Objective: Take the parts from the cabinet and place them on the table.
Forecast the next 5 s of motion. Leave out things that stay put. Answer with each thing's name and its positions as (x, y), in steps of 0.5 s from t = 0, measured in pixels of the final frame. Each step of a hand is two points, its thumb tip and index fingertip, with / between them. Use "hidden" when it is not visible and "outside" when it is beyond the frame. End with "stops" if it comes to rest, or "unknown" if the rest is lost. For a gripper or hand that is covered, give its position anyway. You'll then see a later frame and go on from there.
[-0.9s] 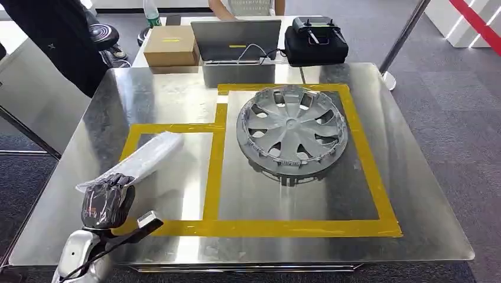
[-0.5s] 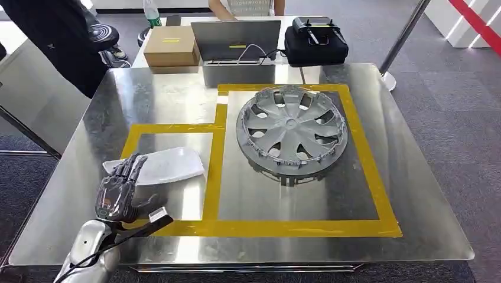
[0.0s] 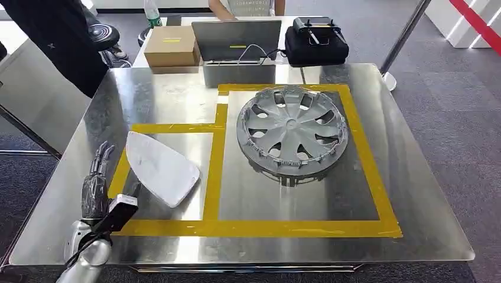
white plastic cover: (161, 168) (162, 169) (159, 170) (153, 166) (156, 156) (162, 140) (169, 122) (182, 101) (182, 86) (193, 72) (195, 58)
left five-fingered robot hand: (139, 184)/(114, 146) (123, 186)/(106, 145) (27, 204)/(45, 143) (23, 211)/(42, 143) (22, 216)/(44, 143) (40, 220)/(63, 154) (78, 226)/(102, 176) (126, 241)/(152, 215) (139, 268)/(170, 253) outside outside

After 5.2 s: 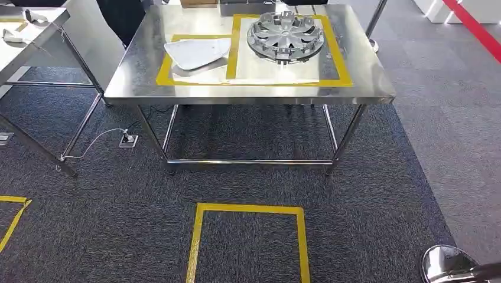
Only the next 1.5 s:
white plastic cover: (197, 52) (200, 41) (204, 37) (208, 33)

